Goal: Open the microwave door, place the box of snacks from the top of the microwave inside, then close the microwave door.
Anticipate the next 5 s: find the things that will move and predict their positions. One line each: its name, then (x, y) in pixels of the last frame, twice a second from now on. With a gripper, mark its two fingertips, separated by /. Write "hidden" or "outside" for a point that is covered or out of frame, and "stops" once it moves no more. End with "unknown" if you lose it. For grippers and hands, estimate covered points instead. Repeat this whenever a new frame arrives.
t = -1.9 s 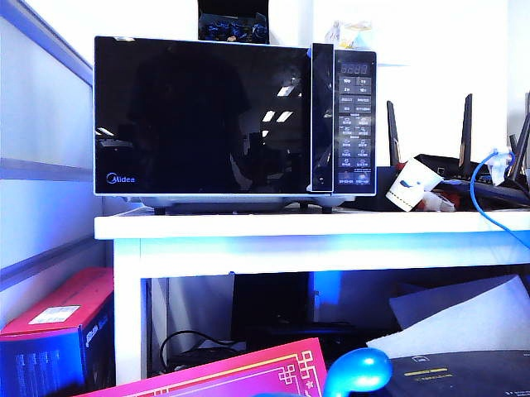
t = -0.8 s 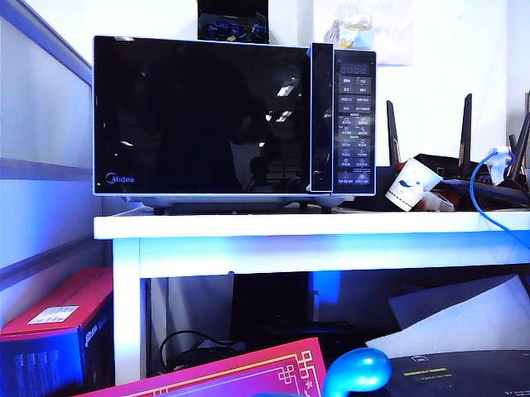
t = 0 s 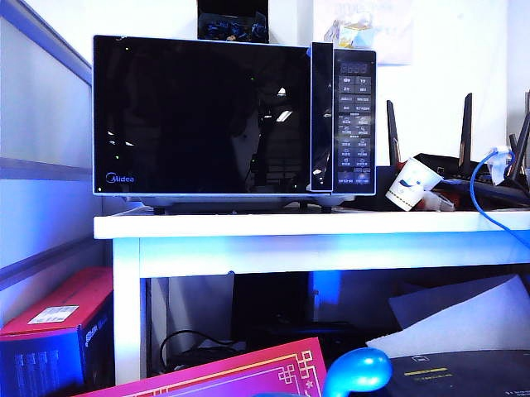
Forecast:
robot's right gripper: outside outside (332, 57)/(332, 57) (299, 71)/(340, 76) (306, 89)/(345, 93) (300, 97)/(333, 100) (306, 101)/(324, 103) (309, 103)/(326, 104) (311, 102)/(329, 103) (302, 104)/(340, 106) (319, 55)/(358, 54)

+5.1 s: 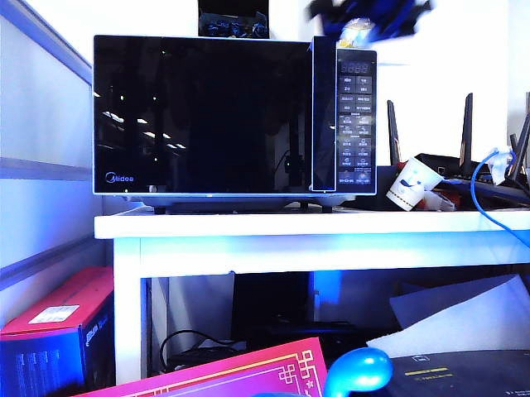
black microwave door: (214, 115) (214, 115) (214, 115) (215, 115) (215, 115) (215, 113) (215, 110) (215, 107) (215, 106) stops
robot's right gripper: (330, 43)/(370, 40) (367, 12)/(396, 23) (341, 50)/(362, 72) (341, 53)/(364, 71) (316, 40)/(336, 63) (308, 29)/(322, 59) (314, 6)/(319, 46) outside/(315, 37) outside/(315, 34) outside/(317, 22) outside/(322, 10)

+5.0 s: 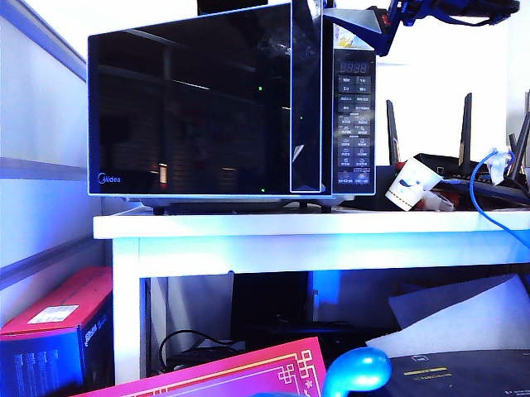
black microwave door: (214, 103) (214, 103) (215, 106) (215, 107) (213, 102) (206, 99) (202, 98) (182, 97) (111, 95) (62, 96) (45, 97)
robot's right gripper: outside/(321, 10) outside/(360, 6) (343, 7)/(361, 31) (327, 50)/(352, 64) (316, 44)/(337, 61) (304, 34)/(319, 57) (289, 19)/(301, 49) outside/(262, 32) outside outside outside

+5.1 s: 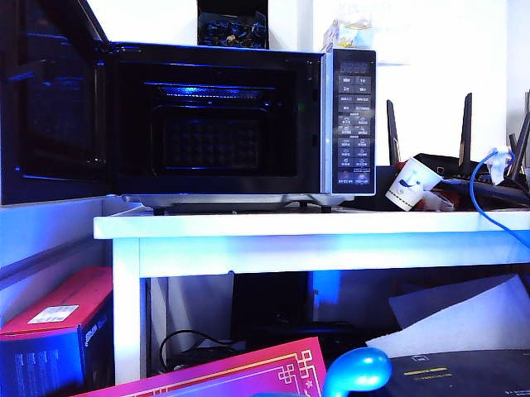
black microwave door: (43, 97) (52, 97) stops
white and yellow snack box: (349, 36) (349, 36) (349, 36) (349, 36) (349, 36) (349, 36) (350, 34) (358, 8) hidden hidden (240, 49)
robot's right gripper: outside outside outside (330, 5)/(374, 4) (326, 34)/(369, 32) (332, 42)/(363, 40) (336, 40)/(359, 38) outside outside outside (238, 29)/(258, 41)

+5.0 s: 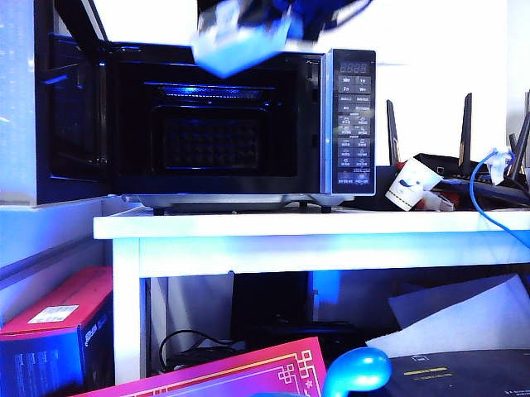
white and yellow snack box: (240, 43) (236, 107) (246, 144) (229, 133) (220, 149) (208, 140) (221, 144) (224, 161) stops
robot's right gripper: (239, 22)/(259, 34) (235, 94)/(256, 99) (242, 137)/(263, 139) (227, 128)/(248, 130) (216, 146)/(237, 148) (203, 136)/(225, 138) (210, 139)/(237, 139) (206, 134)/(246, 132) (233, 121)/(260, 122) (233, 162)/(237, 162) (221, 169)/(225, 169)

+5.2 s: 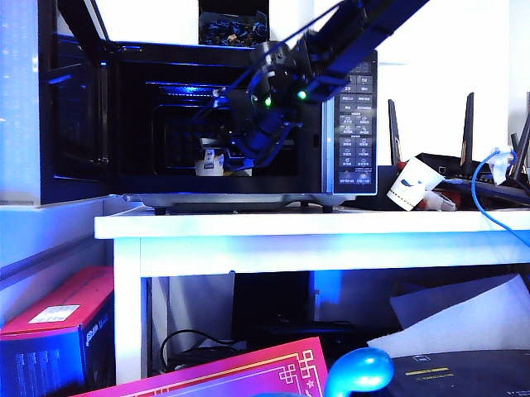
black microwave door: (56, 97) (56, 97) (56, 97) (57, 97) (84, 96) (169, 98) (210, 104) (214, 113) stops
robot's left gripper: outside outside outside outside (86, 0)/(86, 0) (156, 16)/(156, 16) (220, 26)/(220, 26) (250, 55)/(250, 55) (282, 58)/(282, 58) (274, 66)/(274, 66) (230, 39)/(230, 39)
robot's right gripper: (223, 169)/(227, 169) (227, 174)/(231, 174) (262, 25)/(265, 26) outside outside stops

